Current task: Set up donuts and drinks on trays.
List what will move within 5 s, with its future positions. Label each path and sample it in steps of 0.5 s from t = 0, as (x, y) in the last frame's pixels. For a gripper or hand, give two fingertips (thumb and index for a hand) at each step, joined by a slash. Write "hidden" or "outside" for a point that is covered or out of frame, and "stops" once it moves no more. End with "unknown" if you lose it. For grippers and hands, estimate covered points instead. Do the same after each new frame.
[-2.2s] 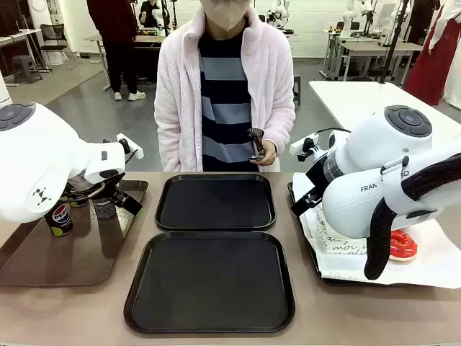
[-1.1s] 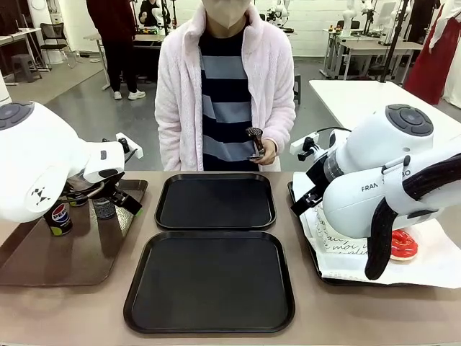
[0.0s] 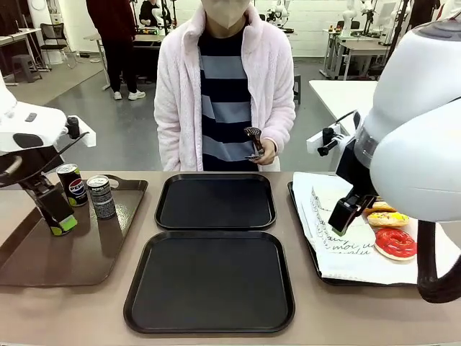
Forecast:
dark donut with pale sprinkles: hidden (373, 195) (373, 195) (373, 195) (373, 195) (373, 195) (373, 195) (373, 179) (374, 164) (347, 143) (290, 145)
white paper box with script: (333, 197) (333, 197) (333, 197) (333, 197) (333, 197) (333, 197) (333, 197) (333, 197) (333, 197) (323, 191) (269, 183)
metal tongs: (256, 144) (255, 143) (255, 143) (255, 143) (263, 144) (276, 145) (370, 149) (378, 151) (385, 153) (352, 145) (303, 146)
hand on the left: outside outside outside outside outside outside outside outside (262, 156)/(267, 164) (304, 181)/(308, 190) (254, 171)/(256, 184)
hand on the right: (259, 146)/(251, 160) (259, 145)/(251, 159) (259, 145)/(251, 159) (259, 145)/(251, 159) (266, 145)/(260, 159) (279, 145)/(277, 159) (371, 138)/(384, 148) (378, 142)/(390, 152) (385, 147)/(397, 157) (355, 142)/(358, 155) (310, 142)/(314, 154)
robot's left gripper: (69, 226)/(48, 204) (60, 210)/(42, 209) outside outside outside outside outside outside outside (38, 190)/outside (53, 195)/(14, 198)
robot's right gripper: (366, 206)/(339, 231) (388, 207)/(362, 210) outside outside outside stops

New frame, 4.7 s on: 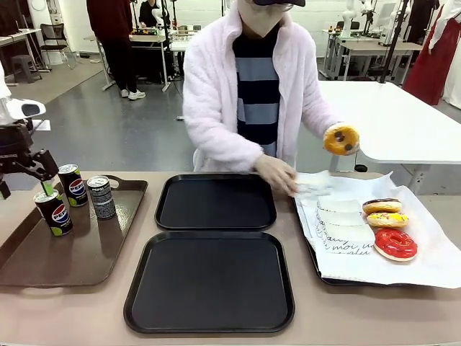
black Pepsi can: (53, 212) (53, 212) (53, 212) (53, 212) (53, 212) (48, 208) (30, 187) (29, 187) (42, 179) (77, 173) (109, 186)
dark donut with pale sprinkles: (341, 139) (257, 149) (216, 165) (237, 189) (244, 201) stops
white paper box with script: (312, 185) (240, 181) (214, 181) (238, 201) (246, 211) stops
white paper box with script: (339, 211) (339, 211) (339, 211) (339, 211) (339, 211) (339, 211) (339, 211) (339, 211) (337, 206) (305, 194) (224, 165)
metal tongs: (345, 143) (276, 148) (246, 153) (270, 144) (272, 142) (258, 144) (259, 141) (280, 140) (299, 141) (313, 144) (356, 156)
hand on the left: (295, 177)/(297, 189) (226, 166)/(229, 180) (199, 160)/(203, 176) (222, 184)/(227, 198) (210, 171)/(212, 180) (183, 155)/(185, 162) (193, 153)/(194, 159) (249, 160)/(253, 166) (299, 184)/(303, 193) (290, 183)/(293, 195) (209, 155)/(212, 166)
hand on the right: (347, 141)/(352, 153) (286, 144)/(289, 154) (254, 148)/(258, 157) (271, 144)/(270, 157) (274, 144)/(269, 158) (261, 147)/(256, 160) (262, 145)/(257, 157) (278, 143)/(274, 155) (293, 141)/(290, 153) (306, 142)/(307, 154) (354, 146)/(370, 157)
robot's left gripper: (48, 194)/(8, 198) (52, 196)/(12, 199) (56, 194)/(17, 196) (67, 203)/(32, 203) (59, 213)/(48, 213) (54, 211)/(50, 211) (47, 185)/(22, 186) (41, 182)/(16, 183) (49, 176)/(24, 175) (94, 169)/(71, 164) (124, 189)/(106, 184)

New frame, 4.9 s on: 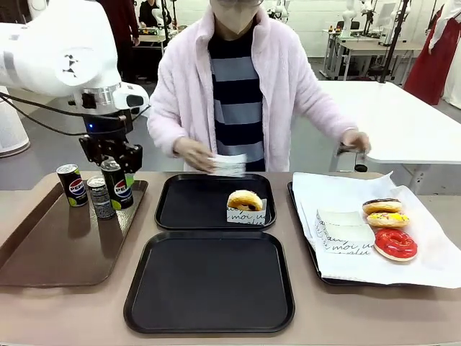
black Pepsi can: (117, 184) (76, 196) (80, 197) (115, 191) (120, 197) (55, 211) (60, 211) (94, 199) (142, 189) (164, 192) (175, 193)
chocolate glazed donut: (382, 207) (380, 208) (349, 177) (268, 150) (224, 150) (233, 200) (239, 262) (241, 287) stops
white paper box with script: (227, 165) (212, 164) (214, 163) (223, 163) (226, 160) (237, 220) (241, 274) (242, 296) stops
metal tongs: (349, 153) (387, 170) (370, 155) (294, 139) (259, 135) (283, 132) (284, 136) (272, 139) (261, 139) (274, 137) (293, 137)
hand on the left: (212, 156)/(215, 167) (198, 150)/(200, 163) (199, 149)/(202, 163) (207, 148)/(211, 163) (209, 148)/(214, 160) (213, 198)/(218, 216) (214, 222)/(208, 244) (199, 190)/(194, 204) (185, 147)/(187, 154) (220, 150)/(221, 158) (269, 159)/(270, 169)
hand on the right: (346, 144)/(362, 154) (387, 155)/(402, 169) (375, 141)/(384, 153) (306, 132)/(309, 141) (272, 133)/(276, 143) (289, 133)/(291, 146) (288, 134)/(290, 148) (277, 137)/(278, 152) (268, 139)/(266, 154) (278, 138)/(277, 152) (293, 137)/(293, 149)
robot's left gripper: (128, 185)/(109, 180) (71, 199)/(57, 194) (83, 196)/(68, 191) (128, 190)/(112, 185) (132, 196)/(117, 190) (66, 211)/(53, 201) (69, 211)/(55, 202) (95, 202)/(80, 193) (155, 188)/(139, 181) (178, 193)/(162, 187) (188, 195)/(168, 188)

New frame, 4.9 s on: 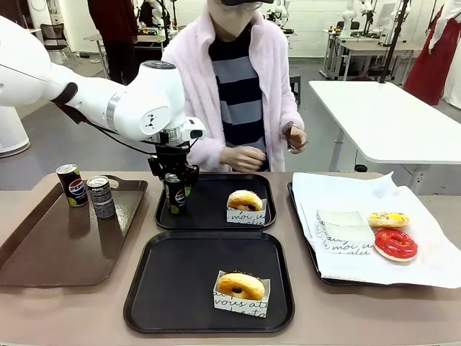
Pepsi can with white lettering: (102, 197) (102, 197) (102, 197) (102, 197) (102, 197) (102, 197) (102, 197) (102, 197) (102, 197) (103, 196) (88, 195)
yellow glazed donut: (388, 219) (388, 219) (388, 219) (388, 219) (386, 216) (382, 207) (329, 187) (277, 168) (224, 149) (228, 165) (235, 196)
white paper box with script: (341, 224) (335, 214) (301, 188) (246, 157) (232, 154) (230, 155) (229, 156) (227, 157) (226, 158) (234, 181) (240, 211)
metal tongs: (290, 137) (304, 139) (320, 143) (361, 156) (404, 175) (401, 180) (351, 165) (302, 150) (253, 136) (273, 134) (281, 134)
hand on the left: (263, 154)/(264, 163) (295, 180)/(295, 191) (286, 177)/(286, 189) (233, 147)/(236, 158) (217, 144)/(220, 155) (215, 144)/(218, 156) (213, 144)/(216, 156) (211, 143)/(214, 155) (209, 143)/(212, 155) (213, 162)/(217, 180) (216, 174)/(217, 194)
hand on the right: (291, 137)/(290, 149) (301, 137)/(302, 151) (314, 139)/(318, 151) (353, 147)/(367, 159) (397, 161)/(419, 173) (398, 167)/(415, 180) (355, 157)/(367, 167) (313, 146)/(318, 155) (270, 136)/(270, 143) (281, 137)/(280, 149) (285, 137)/(283, 151)
robot's left gripper: (189, 193)/(165, 186) (192, 191)/(166, 184) (187, 186)/(159, 177) (137, 177)/(108, 168) (114, 183)/(84, 175) (104, 185)/(72, 181) (114, 182)/(82, 180) (117, 189)/(85, 188) (105, 197)/(96, 197) (101, 195)/(100, 195) (97, 187)/(75, 185)

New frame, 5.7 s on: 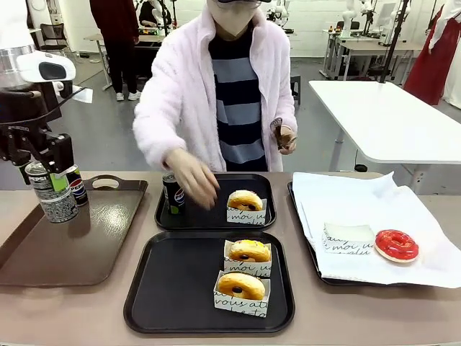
Pepsi can with white lettering: (52, 192) (99, 202) (146, 212) (183, 224) (178, 243) (177, 250) (175, 258) (174, 264) stops
red glazed donut: (396, 246) (396, 246) (396, 246) (396, 246) (396, 246) (396, 246) (396, 246) (397, 247) (395, 245) (352, 201) (249, 125)
white paper box with script: (349, 239) (349, 239) (349, 239) (349, 239) (340, 233) (298, 202) (255, 172) (220, 147) (217, 147) (220, 153) (227, 154)
metal tongs: (281, 135) (276, 135) (270, 135) (272, 136) (300, 141) (323, 158) (345, 174) (365, 191) (373, 204) (344, 181) (277, 125)
hand on the left: (218, 186)/(214, 202) outside outside outside (297, 160)/(301, 170) (265, 151)/(270, 163) (232, 142)/(238, 156) (204, 134)/(212, 149) (201, 135)/(208, 150) (204, 142)/(210, 157) (210, 141)/(216, 157)
hand on the right: (282, 137)/(281, 151) (277, 137)/(275, 151) (272, 137)/(270, 151) (272, 137)/(271, 151) (294, 138)/(297, 151) (313, 148)/(320, 162) (333, 158)/(342, 172) (352, 171)/(363, 184) (364, 185)/(371, 198) (340, 170)/(346, 182) (297, 133)/(296, 142)
robot's left gripper: (59, 189)/(34, 183) (71, 191)/(47, 185) (157, 197)/(134, 188) (192, 227)/(172, 216) (186, 247)/(167, 235) (183, 257)/(165, 245) (185, 262)/(166, 250) (187, 265)/(163, 247) (188, 256)/(159, 235) (175, 228)/(143, 206) (165, 225)/(131, 206)

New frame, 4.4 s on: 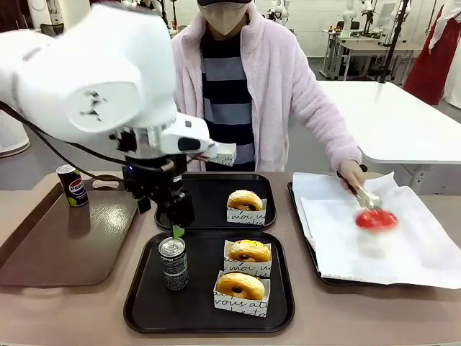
red glazed donut: (377, 221) (251, 122) (241, 139) (231, 156) (242, 177) (246, 181) stops
white paper box with script: (219, 153) (226, 152) (229, 160) (231, 167) (243, 184) (246, 188) stops
metal tongs: (361, 195) (275, 125) (284, 125) (293, 125) (291, 130) (275, 137) (267, 139) (268, 139) (273, 142) (278, 146) (281, 148)
hand on the left: (202, 143)/(209, 158) (210, 139)/(215, 155) (212, 148)/(217, 163) (214, 157)/(219, 171) (224, 171)/(224, 187) (200, 154)/(195, 161) (188, 149)/(184, 154) (189, 149)/(184, 153) (194, 149)/(189, 153) (199, 149)/(194, 153) (202, 149)/(197, 154)
hand on the right: (351, 179)/(359, 192) (298, 133)/(297, 141) (294, 134)/(291, 143) (290, 135)/(285, 145) (283, 134)/(276, 145) (266, 138)/(259, 149) (257, 139)/(251, 151) (259, 139)/(252, 151) (265, 142)/(258, 153) (270, 144)/(264, 156) (273, 146)/(268, 158)
robot's left gripper: (179, 234)/(148, 212) (164, 225)/(130, 206) (167, 225)/(134, 206) (138, 209)/(104, 196) (52, 214)/(14, 209) (61, 214)/(25, 208) (5, 177)/outside outside outside stops

